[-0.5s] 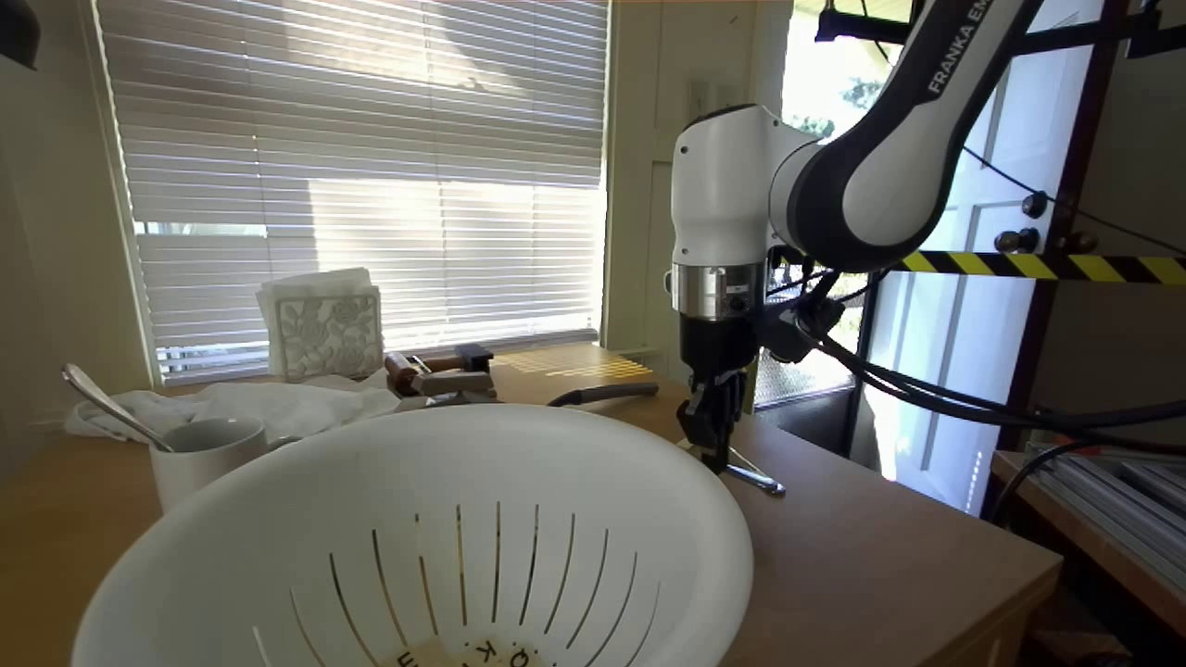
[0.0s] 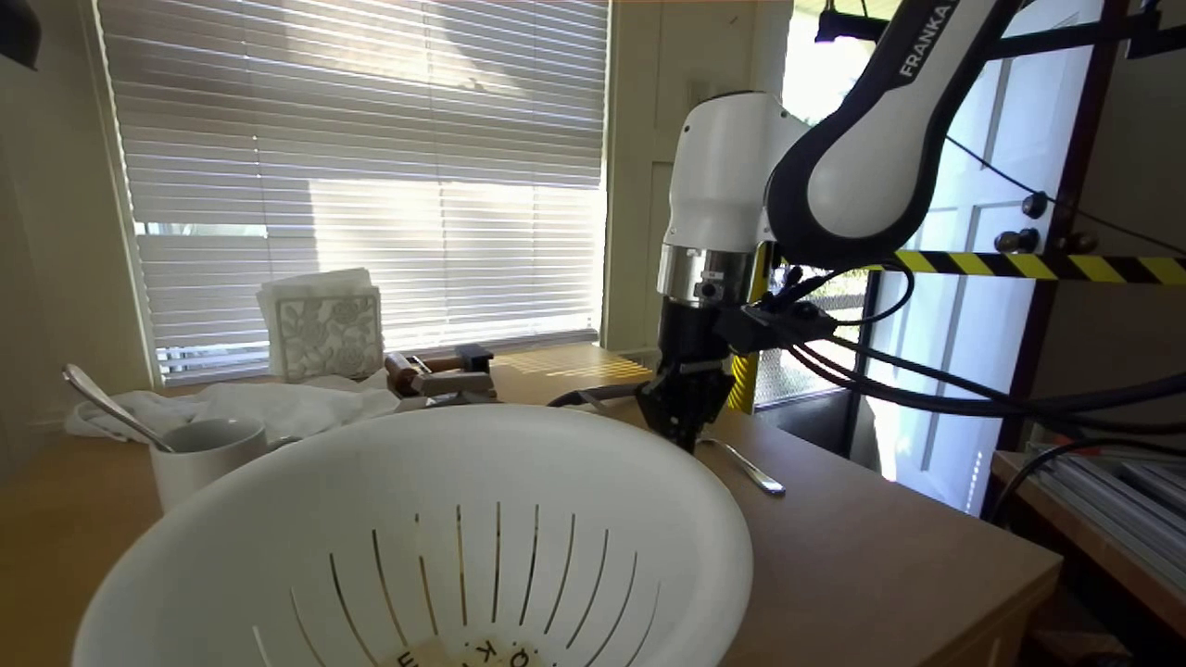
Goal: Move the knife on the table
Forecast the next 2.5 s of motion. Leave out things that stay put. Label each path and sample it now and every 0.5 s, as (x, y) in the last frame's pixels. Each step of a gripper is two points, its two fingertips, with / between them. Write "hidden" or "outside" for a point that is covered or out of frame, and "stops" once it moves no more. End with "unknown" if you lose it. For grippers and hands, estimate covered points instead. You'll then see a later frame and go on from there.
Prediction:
gripper: (680, 459)/(671, 463) (717, 472)/(708, 477) (731, 478)/(722, 484) (717, 480)/(709, 485) (716, 475)/(701, 485) (717, 424)/(673, 445)

